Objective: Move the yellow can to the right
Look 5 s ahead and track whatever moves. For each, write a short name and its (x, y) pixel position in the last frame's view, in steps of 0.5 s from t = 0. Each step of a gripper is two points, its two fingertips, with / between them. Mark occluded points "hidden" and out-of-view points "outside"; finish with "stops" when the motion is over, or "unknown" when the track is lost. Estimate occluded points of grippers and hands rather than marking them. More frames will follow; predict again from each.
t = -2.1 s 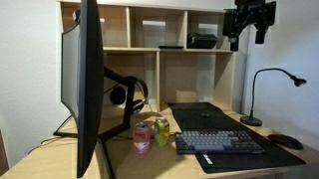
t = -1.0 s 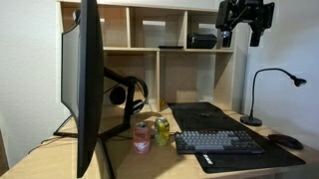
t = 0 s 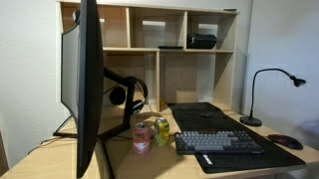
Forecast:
gripper: outside outside (226, 55)/(202, 50) (217, 58)/(194, 53) (194, 82)/(171, 79) (189, 85)/(166, 81) (173, 99)/(151, 94) (181, 103)/(160, 101) (180, 117)/(161, 114) (176, 113)/(158, 108) (175, 114)/(158, 108)

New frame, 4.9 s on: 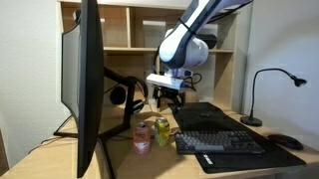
yellow can: (162, 132) (162, 132) (162, 132) (162, 132) (162, 132) (162, 132) (162, 132) (162, 129) (166, 115) (173, 91) (186, 83)
gripper: (175, 112)/(159, 107) (173, 117)/(157, 112) (173, 122)/(157, 117) (171, 127)/(155, 121) (171, 128)/(155, 122) (171, 128)/(155, 122) (169, 130)/(154, 124) (167, 129)/(155, 124) (171, 110)/(160, 106) (179, 84)/(167, 80) (193, 82)/(184, 77)

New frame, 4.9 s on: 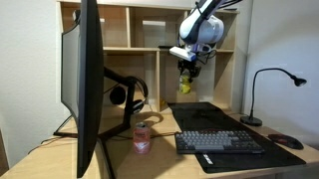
yellow can: (185, 83) (191, 86) (208, 101) (208, 104) (217, 110) (217, 111) (218, 111) stops
gripper: (190, 82)/(182, 77) (194, 84)/(188, 79) (210, 100)/(205, 95) (211, 103)/(206, 98) (219, 110)/(215, 105) (220, 111)/(218, 106) (221, 111)/(218, 106) (222, 111)/(219, 107) (222, 112)/(220, 108) (222, 115)/(220, 110) (221, 115)/(220, 109)

